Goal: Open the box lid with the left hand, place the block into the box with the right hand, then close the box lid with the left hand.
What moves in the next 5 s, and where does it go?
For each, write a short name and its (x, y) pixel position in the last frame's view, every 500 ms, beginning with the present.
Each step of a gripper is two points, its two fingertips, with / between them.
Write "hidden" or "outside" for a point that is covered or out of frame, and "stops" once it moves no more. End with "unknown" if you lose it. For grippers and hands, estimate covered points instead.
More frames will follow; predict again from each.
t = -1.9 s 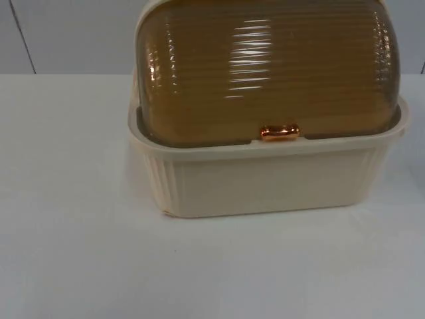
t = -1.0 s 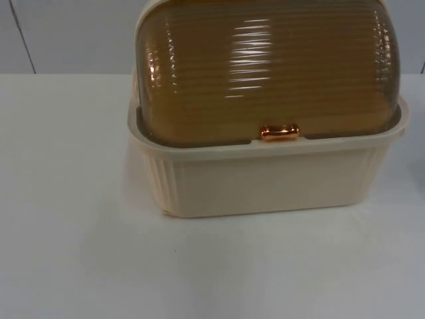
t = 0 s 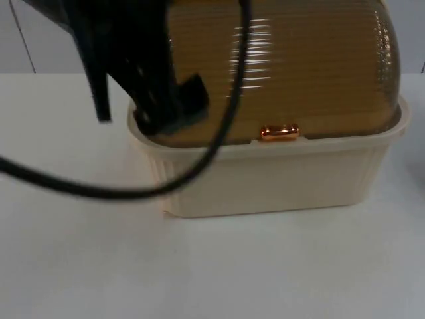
translucent amber ribbed box lid: (268, 70) (268, 70) (268, 70) (268, 70) (268, 69) (267, 50) (266, 35) (265, 30) (264, 25) stops
left gripper: (141, 116)/(146, 130) (234, 111)/(244, 155) (276, 110)/(285, 162) (279, 119)/(282, 148) (278, 123)/(278, 138) (277, 90)/(277, 105) outside outside outside outside outside

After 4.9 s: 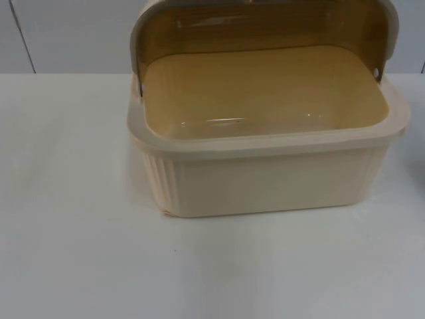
red block: hidden hidden hidden hidden hidden hidden hidden hidden (294, 41) (271, 63) (286, 78)
right gripper: outside outside outside outside outside outside outside outside (279, 49)/(296, 25) (254, 85)/(274, 56) (267, 97)/(286, 67)

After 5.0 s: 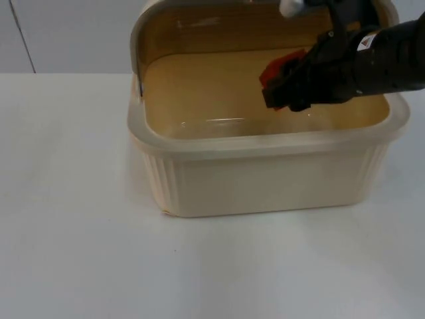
red block: (286, 78) (274, 130) stops
right gripper: (267, 97)/(286, 67) (257, 96)/(271, 71) outside outside outside outside outside outside outside outside outside

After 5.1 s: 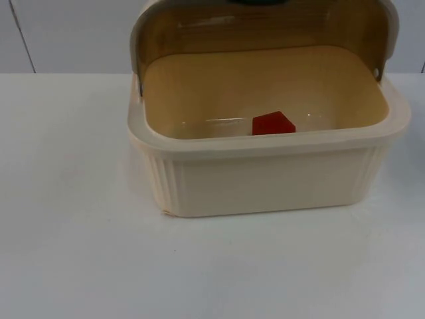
translucent amber ribbed box lid: (264, 24) (264, 24) (264, 23) (265, 40) (267, 62) (268, 70) stops
left gripper: outside outside outside outside (296, 72)/(304, 86) (251, 10)/(260, 23) outside outside outside outside outside

